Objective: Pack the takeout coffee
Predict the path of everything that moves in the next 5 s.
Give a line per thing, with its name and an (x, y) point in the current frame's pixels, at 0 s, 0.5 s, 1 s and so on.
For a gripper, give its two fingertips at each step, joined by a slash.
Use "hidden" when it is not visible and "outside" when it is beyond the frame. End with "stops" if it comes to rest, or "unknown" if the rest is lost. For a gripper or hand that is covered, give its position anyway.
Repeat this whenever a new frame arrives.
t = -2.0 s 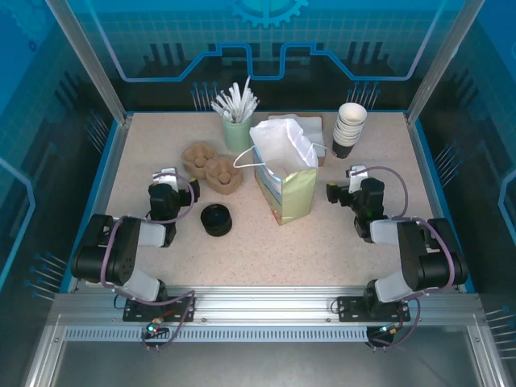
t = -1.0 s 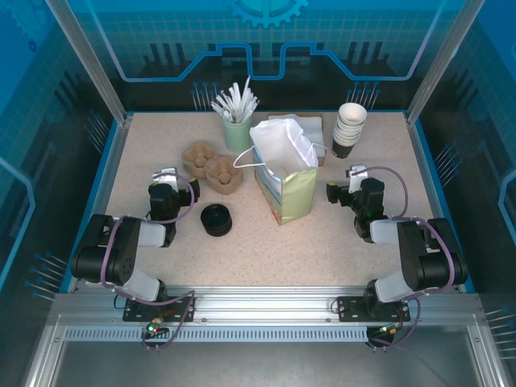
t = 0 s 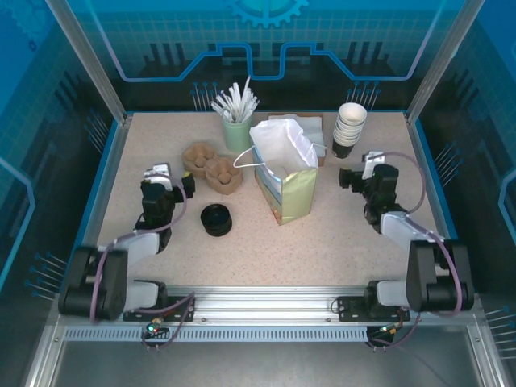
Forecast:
green paper cup: (350, 121) (350, 121) (350, 121) (350, 121) (350, 121) (349, 120) (355, 107) (364, 108) (354, 154) (323, 206) (289, 238)
robot's left gripper: (157, 177)/(185, 174) (129, 157)/(158, 141) (145, 172)/(173, 158) (150, 175)/(177, 161) (150, 175)/(177, 161) (151, 173)/(178, 160) (154, 172)/(180, 159) (155, 175)/(182, 162) (175, 197)/(201, 188) (181, 219)/(204, 208) (188, 221)/(209, 211)
robot's right gripper: (346, 169)/(374, 169) (367, 117)/(395, 127) (359, 111)/(377, 121) (360, 112)/(372, 118) (360, 114)/(367, 117) (362, 116)/(363, 116) (370, 101)/(371, 102) (388, 92)/(388, 92) (378, 161)/(379, 161) (345, 206)/(345, 206) (304, 229)/(304, 229)

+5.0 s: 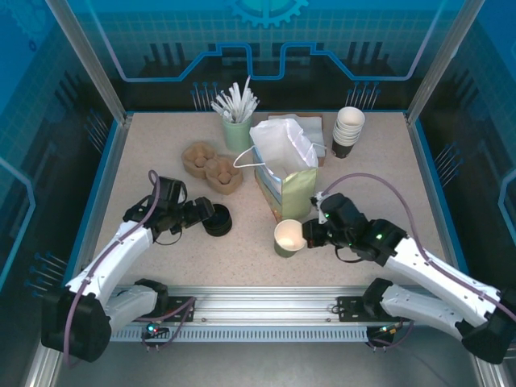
green paper cup: (289, 238) (263, 242) (255, 235) stops
black plastic lid: (215, 216) (215, 216) (215, 216) (216, 216) (217, 215) (217, 215) (217, 215) (216, 211) (216, 204) (224, 203) (236, 208)
robot's left gripper: (188, 221)/(209, 211) (195, 223)/(209, 216) (199, 224)/(208, 220) (200, 222)/(208, 219) (202, 219)/(208, 217) (202, 219)/(208, 217) (202, 219)/(207, 217) (203, 218)/(206, 217) (201, 213)/(203, 212) (211, 206)/(214, 206) (224, 209)/(227, 209)
robot's right gripper: (304, 228)/(305, 228) (278, 232)/(278, 232) (269, 226)/(270, 226) (266, 225)/(267, 225) (264, 225)/(264, 225) (257, 223)/(267, 221) (256, 223)/(268, 221) (253, 221)/(265, 219) (252, 211)/(265, 209) (242, 207)/(256, 204) (246, 206)/(261, 203)

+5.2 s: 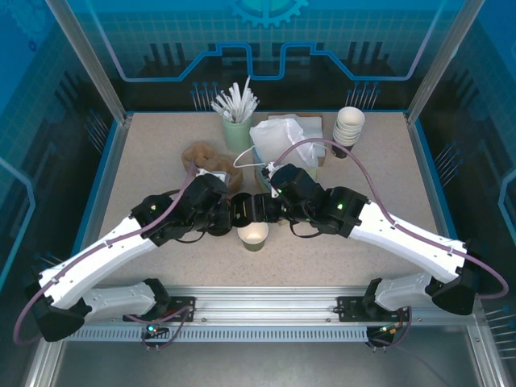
black plastic lid: (241, 210) (248, 213) (269, 219) (293, 226) (318, 232) (315, 235) (313, 237) (313, 237) (313, 237) (313, 236) (306, 233)
robot's left gripper: (228, 210)/(231, 210) (234, 212)/(237, 212) (237, 204)/(249, 208) (258, 200)/(273, 219) (292, 218)/(295, 244) (303, 229)/(302, 247) (302, 231)/(301, 245) (299, 231)/(297, 241) (301, 234)/(299, 240) (302, 235)/(302, 238) (294, 232)/(295, 236)
robot's right gripper: (248, 206)/(264, 203) (254, 209)/(265, 207) (271, 207)/(273, 206) (313, 213)/(315, 213) (328, 231)/(330, 231) (323, 237)/(325, 237) (322, 237)/(323, 237) (321, 237)/(323, 238) (322, 238)/(323, 239) (321, 233)/(328, 236) (327, 222)/(337, 227)

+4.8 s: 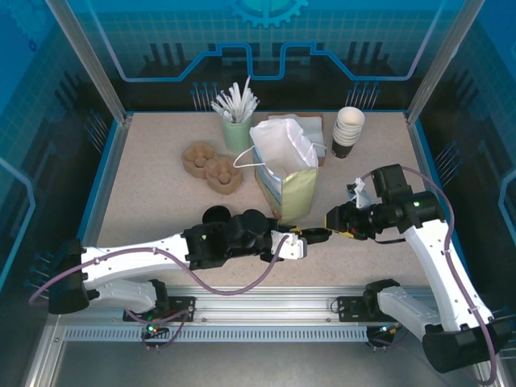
black plastic lid: (314, 235) (295, 228) (264, 218) (251, 215) (248, 220) (250, 224) (253, 225) stops
robot's left gripper: (300, 234)/(300, 238) (281, 229)/(282, 233) (250, 221)/(252, 224) (239, 220)/(241, 221) (238, 224)/(240, 224) (237, 228)/(239, 227) (238, 229)/(243, 228) (236, 232)/(243, 230) (234, 234)/(244, 231) (233, 223)/(246, 220) (236, 225)/(249, 223)
robot's right gripper: (325, 225)/(335, 230) (326, 222)/(336, 227) (314, 227)/(323, 230) (297, 226)/(305, 228) (290, 224)/(297, 227) (285, 231)/(292, 234) (279, 231)/(286, 235) (273, 229)/(281, 233) (271, 230)/(280, 234) (268, 231)/(279, 234) (262, 233)/(276, 237)

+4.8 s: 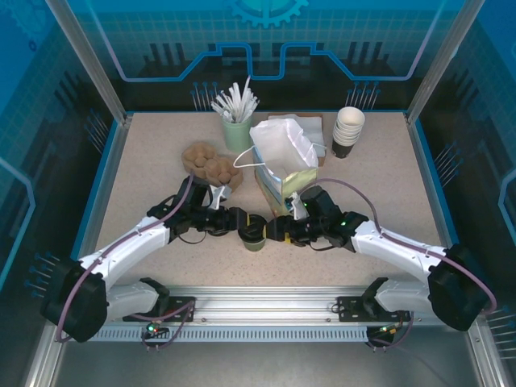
robot's left gripper: (235, 225)/(249, 222) (240, 226)/(251, 224) (242, 226)/(251, 224) (242, 228)/(252, 226) (243, 228)/(252, 226) (244, 228)/(252, 226) (245, 229)/(252, 227) (245, 228)/(252, 227) (242, 230)/(251, 228) (237, 229)/(249, 227) (233, 219)/(245, 218)

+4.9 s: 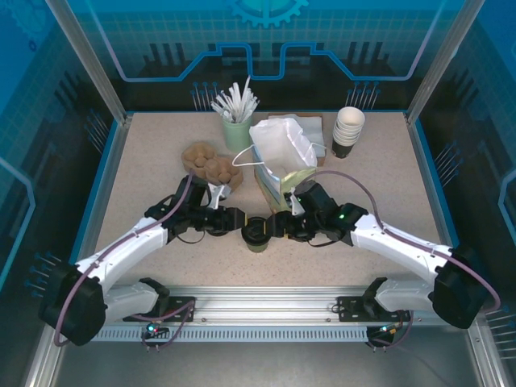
robot's left gripper: (235, 223)/(247, 222) (220, 201)/(235, 199) (202, 186)/(219, 181) (198, 187)/(214, 180) (203, 180)/(216, 175) (203, 179)/(214, 175) (205, 180)/(213, 177) (206, 179)/(214, 176) (208, 177)/(213, 175) (210, 175)/(213, 174) (214, 172)/(215, 172)
robot's right gripper: (266, 230)/(279, 233) (272, 224)/(285, 223) (304, 208)/(318, 207) (320, 194)/(333, 194) (320, 196)/(333, 197) (320, 197)/(333, 199) (318, 200)/(331, 202) stops

